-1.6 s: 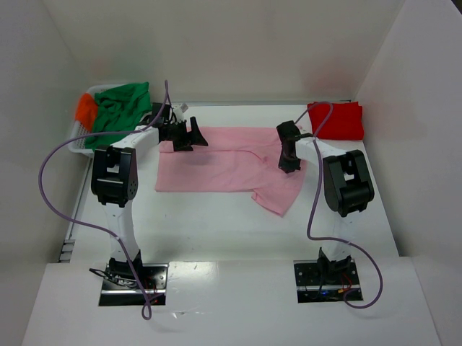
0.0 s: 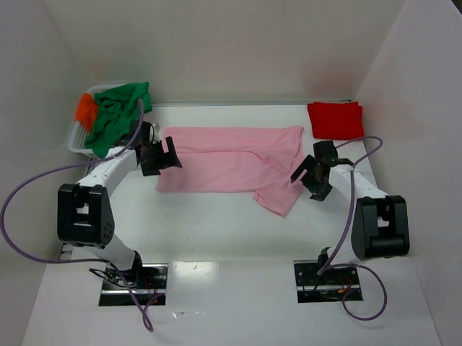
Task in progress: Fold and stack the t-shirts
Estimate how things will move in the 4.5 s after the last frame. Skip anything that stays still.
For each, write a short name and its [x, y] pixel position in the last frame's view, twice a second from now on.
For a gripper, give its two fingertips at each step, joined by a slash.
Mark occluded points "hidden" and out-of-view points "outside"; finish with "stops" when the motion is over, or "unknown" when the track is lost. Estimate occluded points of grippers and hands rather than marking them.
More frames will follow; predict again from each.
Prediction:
robot's left gripper: [161, 173]/[180, 166] [153, 184]/[171, 173] [148, 185]/[166, 173] [151, 187]/[166, 177] [151, 189]/[163, 182] [153, 190]/[160, 186] [157, 189]/[157, 189] [154, 190]/[154, 190] [152, 177]/[152, 177] [153, 159]/[153, 159]
robot's right gripper: [293, 182]/[310, 196] [295, 189]/[306, 197] [297, 191]/[302, 195] [299, 189]/[299, 189] [300, 187]/[300, 187] [300, 188]/[300, 188] [300, 188]/[300, 188] [304, 189]/[304, 189] [305, 186]/[305, 186] [305, 161]/[305, 161]

